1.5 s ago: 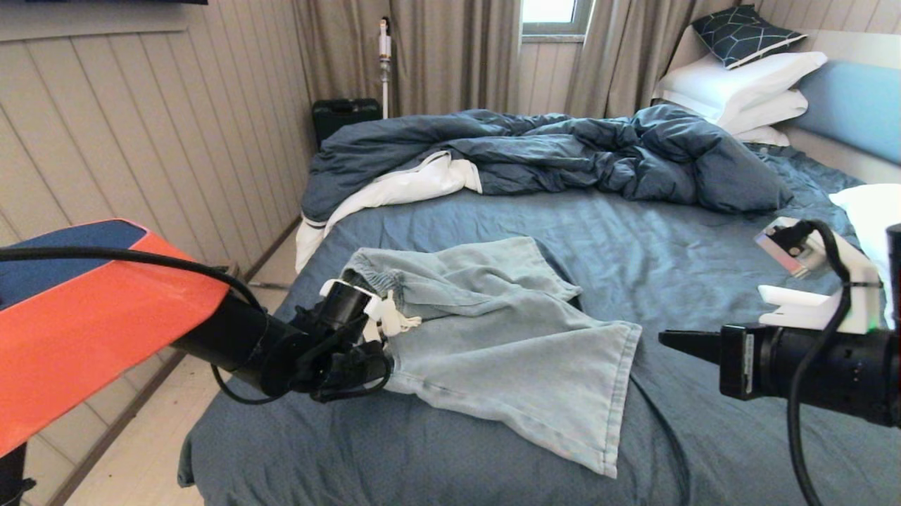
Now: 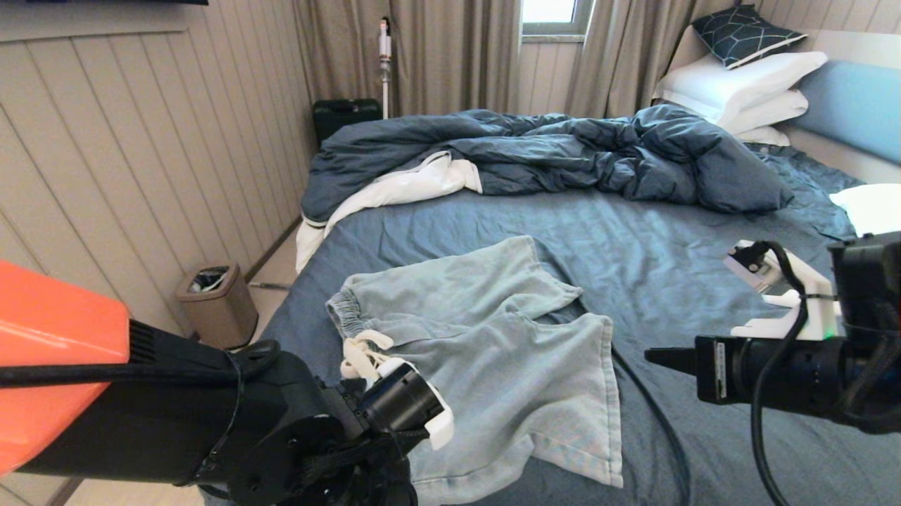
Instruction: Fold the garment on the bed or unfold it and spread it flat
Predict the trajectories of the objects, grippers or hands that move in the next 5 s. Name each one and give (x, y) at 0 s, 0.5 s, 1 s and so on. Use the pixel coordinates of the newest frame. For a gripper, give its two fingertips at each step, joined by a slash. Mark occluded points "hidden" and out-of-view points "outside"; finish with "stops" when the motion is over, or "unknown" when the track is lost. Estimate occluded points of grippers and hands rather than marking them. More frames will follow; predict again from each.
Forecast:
light blue denim shorts: (472, 361) (468, 369) (467, 372) (467, 372) (467, 372) (467, 372) (468, 372) (469, 372) (474, 376) (489, 382) (494, 385)
robot's left gripper: (366, 498)/(369, 498) (351, 481)/(405, 478) (318, 382)/(385, 372) (306, 341)/(365, 325) (289, 357)/(350, 335) (284, 362)/(347, 339) (285, 365)/(347, 340) (286, 368)/(348, 343) (287, 373)/(349, 348) stops
robot's right gripper: (645, 350)/(647, 350) (641, 351)/(643, 351) (643, 355)/(645, 355) (669, 439)/(671, 439) (659, 483)/(674, 484) (610, 469)/(658, 472) (576, 451)/(632, 456) (583, 451)/(615, 455) (616, 455)/(620, 455) (671, 469)/(675, 470) (671, 470)/(698, 475)

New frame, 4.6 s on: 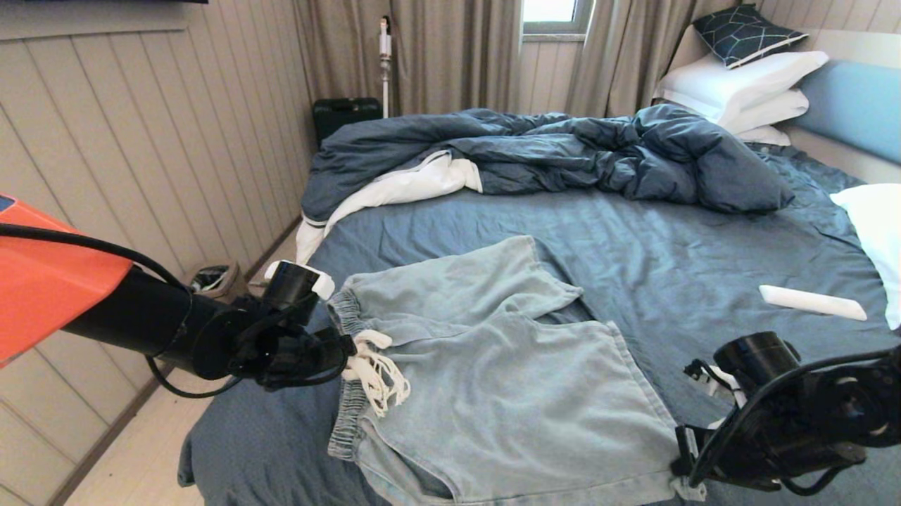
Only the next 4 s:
robot's left gripper: (289, 374)/(350, 350) (289, 374)/(351, 350) (284, 366)/(348, 340) (234, 314)/(281, 297) outside outside outside outside outside
robot's right gripper: (678, 470)/(682, 471) (668, 468)/(703, 475) (692, 453)/(754, 462) (816, 447)/(855, 449) outside outside outside outside outside

